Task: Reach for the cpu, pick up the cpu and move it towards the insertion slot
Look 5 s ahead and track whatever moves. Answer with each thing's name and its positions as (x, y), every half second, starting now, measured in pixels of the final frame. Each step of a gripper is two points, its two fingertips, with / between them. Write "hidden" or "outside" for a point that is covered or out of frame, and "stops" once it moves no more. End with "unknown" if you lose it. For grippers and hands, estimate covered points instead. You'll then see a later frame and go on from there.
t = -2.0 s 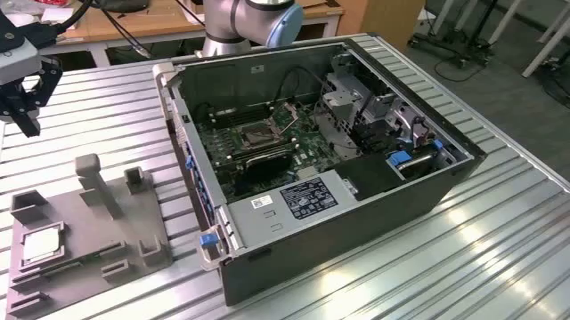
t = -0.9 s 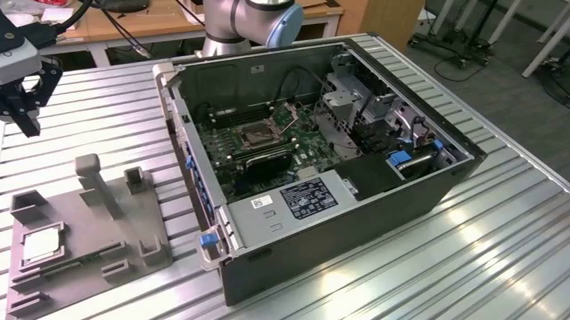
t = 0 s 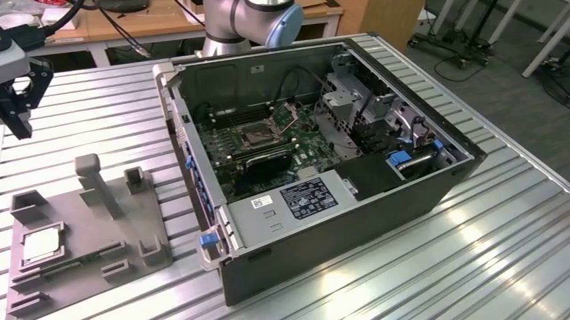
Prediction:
gripper: (29, 134)/(29, 134) (26, 135)/(25, 135) (23, 136)/(23, 136) (22, 136)/(22, 137) (21, 137)/(21, 137) (20, 138)/(20, 138) (19, 138)/(19, 138) (19, 139)/(18, 139) stops

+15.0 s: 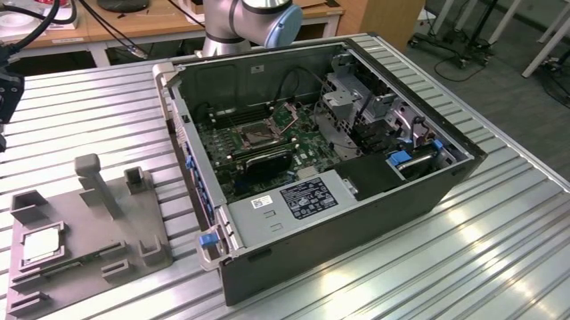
gripper: (3, 148)/(3, 148) (3, 148)/(3, 148) (3, 148)/(3, 148) (4, 149)/(3, 149) (5, 150)/(5, 150) (7, 152)/(6, 152) (6, 155)/(6, 156) outside outside outside outside

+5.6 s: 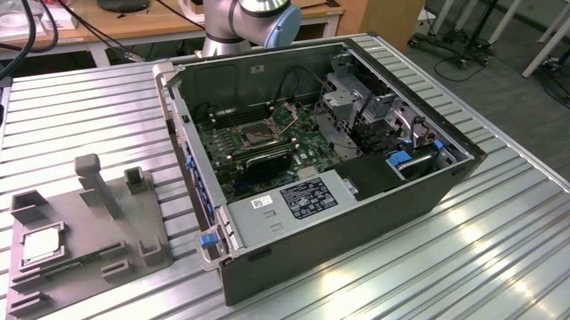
gripper: outside outside outside outside outside outside outside outside outside (1, 178)/outside (4, 177)/outside

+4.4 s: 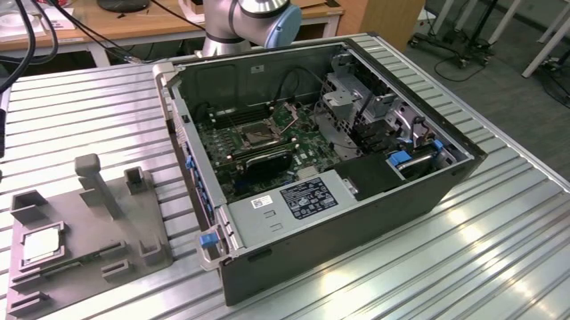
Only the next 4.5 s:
gripper: (1, 178)/outside (4, 177)/outside (7, 176)/outside (9, 175)/outside (11, 176)/outside (11, 177)/outside (12, 178)/outside (13, 181)/outside stops

